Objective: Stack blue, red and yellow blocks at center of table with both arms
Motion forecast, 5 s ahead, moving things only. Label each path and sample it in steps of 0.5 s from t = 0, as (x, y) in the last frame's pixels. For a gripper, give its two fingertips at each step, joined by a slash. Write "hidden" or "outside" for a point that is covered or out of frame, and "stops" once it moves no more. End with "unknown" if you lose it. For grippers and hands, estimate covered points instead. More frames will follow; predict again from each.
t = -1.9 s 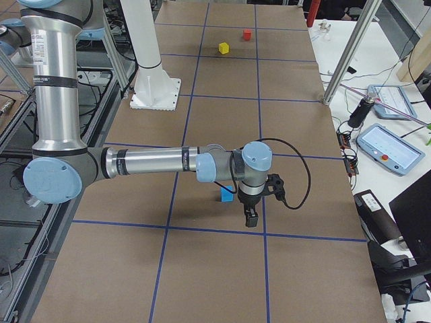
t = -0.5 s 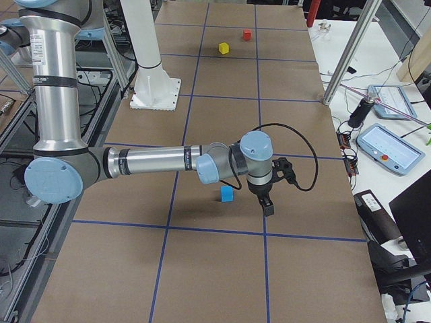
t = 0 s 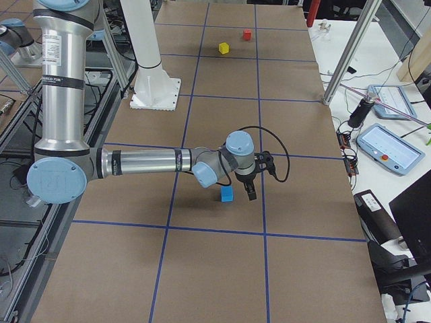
blue block: (227, 194) (227, 194) (227, 194) (227, 194) (227, 196) (238, 161) (250, 124) (246, 98) (243, 90) (241, 93) (240, 95)
robot's right gripper: (247, 179)/(253, 197) (232, 179)/(236, 197) (226, 183)/(230, 200) (226, 187)/(230, 203) (227, 190)/(229, 200) (243, 161)/(247, 170) (249, 117)/(251, 124) (246, 89)/(245, 95) (242, 89)/(242, 94) (239, 91)/(239, 97) (248, 79)/(247, 89)

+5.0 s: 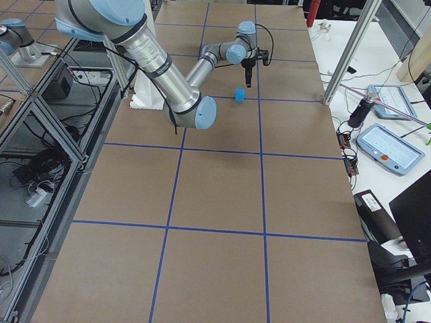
red block: hidden hidden (247, 34) (247, 34) (247, 34) (247, 34) (248, 34) (250, 32) (250, 57) (246, 71) (241, 81)
robot's left gripper: outside outside (256, 7)/(256, 12) (251, 21)/(252, 27) (249, 29)/(249, 35) (248, 32)/(248, 38) (249, 34)/(249, 37) (256, 36)/(256, 40) (252, 57)/(253, 62) (250, 73)/(251, 78) (243, 83)/(244, 88)
robot's right gripper: (248, 78)/(248, 88) (268, 75)/(269, 87) (272, 102)/(278, 117) (266, 125)/(275, 141) (259, 134)/(268, 150) (259, 136)/(268, 151) (259, 136)/(268, 152) (258, 139)/(266, 155) (256, 151)/(263, 167) (247, 173)/(255, 192) (236, 188)/(244, 208)

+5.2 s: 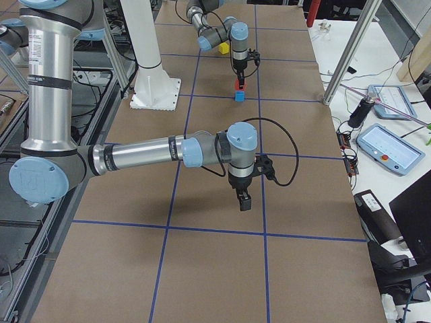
robot's left gripper: (241, 84)/(242, 89) (241, 84)/(242, 90) (242, 85)/(242, 90) (241, 85)/(242, 91) (241, 85)/(241, 91) (240, 85)/(241, 91) (241, 84)/(242, 91) (244, 73)/(245, 81) (238, 53)/(235, 62) (229, 39)/(225, 47) (224, 35)/(226, 43)

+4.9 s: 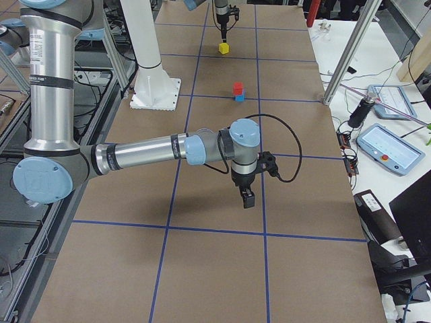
yellow block: (224, 48) (224, 48) (224, 48) (224, 48) (224, 48) (225, 45) (231, 46) (244, 58) (245, 69) (245, 77) (241, 78)
robot's left gripper: (225, 35)/(226, 43) (225, 38)/(227, 46) (224, 41)/(225, 48) (224, 43)/(226, 51) (224, 44)/(226, 52) (224, 46)/(226, 51) (231, 43)/(232, 48) (247, 57)/(248, 62) (250, 71)/(251, 77) (245, 75)/(246, 81) (241, 78)/(241, 84)
robot's right gripper: (239, 186)/(247, 206) (240, 186)/(249, 205) (244, 190)/(254, 209) (245, 190)/(255, 210) (245, 190)/(256, 209) (245, 190)/(256, 209) (245, 190)/(255, 210) (244, 191)/(254, 211) (242, 193)/(251, 213) stops

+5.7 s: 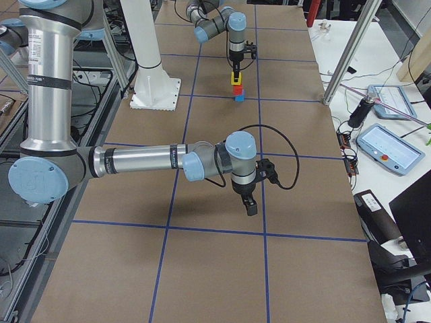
robot's left gripper: (237, 77)/(237, 83) (238, 79)/(238, 85) (238, 79)/(239, 85) (239, 79)/(239, 85) (239, 79)/(240, 86) (239, 76)/(240, 86) (241, 70)/(242, 80) (244, 46)/(243, 55) (250, 12)/(246, 21) outside outside
robot's right gripper: (241, 193)/(251, 213) (241, 193)/(251, 213) (242, 193)/(251, 213) (242, 193)/(251, 213) (242, 193)/(251, 213) (242, 194)/(251, 213) (242, 194)/(251, 213) (242, 195)/(251, 215) (243, 196)/(251, 218) (243, 200)/(248, 223) (240, 203)/(244, 227)

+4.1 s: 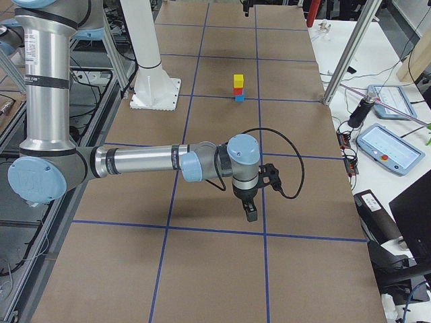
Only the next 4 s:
robot's left gripper: (251, 8)/(247, 17) outside outside stops
robot's right gripper: (243, 197)/(251, 219) (243, 200)/(247, 223) (240, 204)/(244, 228) stops

